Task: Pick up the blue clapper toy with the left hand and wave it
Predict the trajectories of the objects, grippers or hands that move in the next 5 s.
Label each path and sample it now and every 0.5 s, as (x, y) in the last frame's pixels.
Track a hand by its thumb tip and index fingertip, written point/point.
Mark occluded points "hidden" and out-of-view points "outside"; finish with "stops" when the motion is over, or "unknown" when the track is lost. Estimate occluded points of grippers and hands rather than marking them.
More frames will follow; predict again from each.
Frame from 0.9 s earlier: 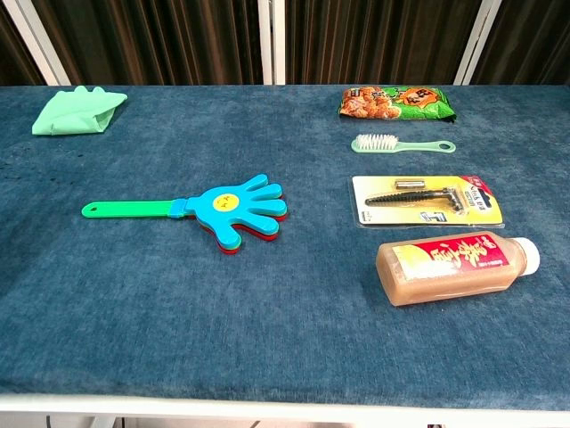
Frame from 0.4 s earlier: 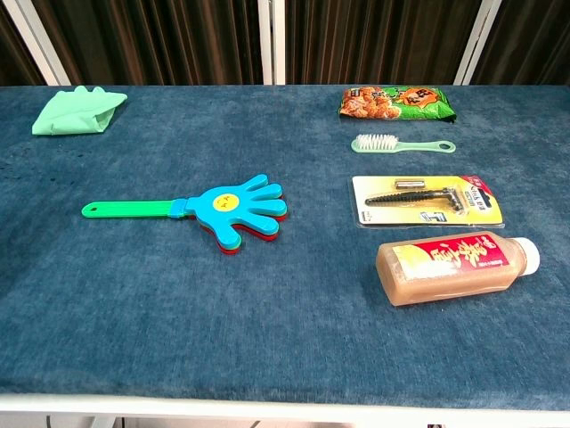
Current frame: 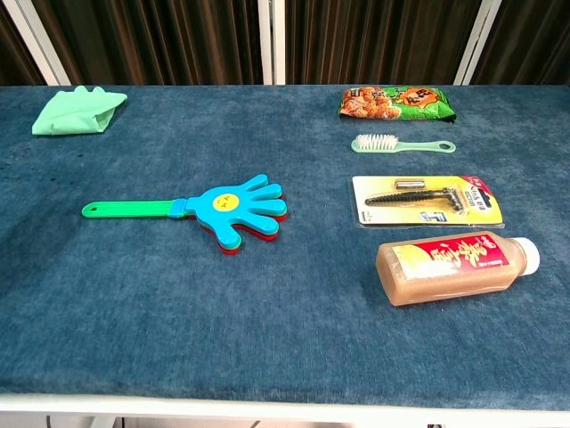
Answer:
blue hand-shaped clapper toy: (207, 210) (207, 210) (207, 210) (207, 210) (208, 209) (209, 205) (203, 175) (192, 153) (197, 172) (196, 158) (191, 115)
left robot hand: outside (94, 209)/(121, 145) (136, 217)/(164, 164) (153, 231)/(176, 191) (175, 215)/(191, 193) (175, 210)/(188, 191) (167, 187)/(178, 169) (159, 207)/(175, 183) (164, 201)/(173, 176) (157, 194)/(160, 163) (158, 167)/(147, 136)

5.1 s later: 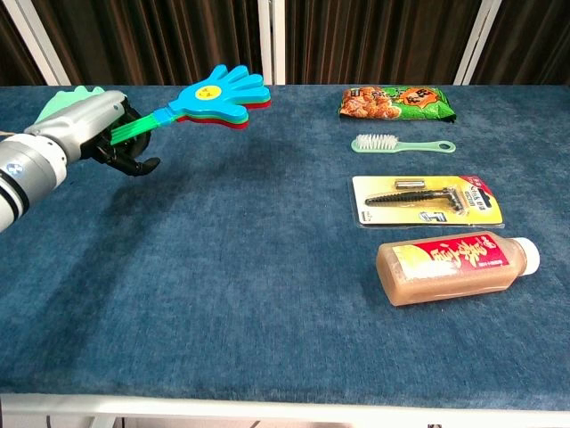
blue hand-shaped clapper toy: (191, 105) (100, 30) (80, 8) (126, 14) (95, 5) (147, 42) (199, 122) (194, 73) (202, 152) (202, 141) (196, 90)
left robot hand: (159, 160)/(145, 130) (111, 83)/(113, 63) (95, 55)/(108, 46) (114, 94)/(127, 66) (110, 66)/(119, 42) (116, 109)/(134, 81) (120, 160)/(146, 134) (119, 100)/(139, 75) (107, 53)/(120, 42) (121, 167)/(147, 143) (124, 151)/(147, 117)

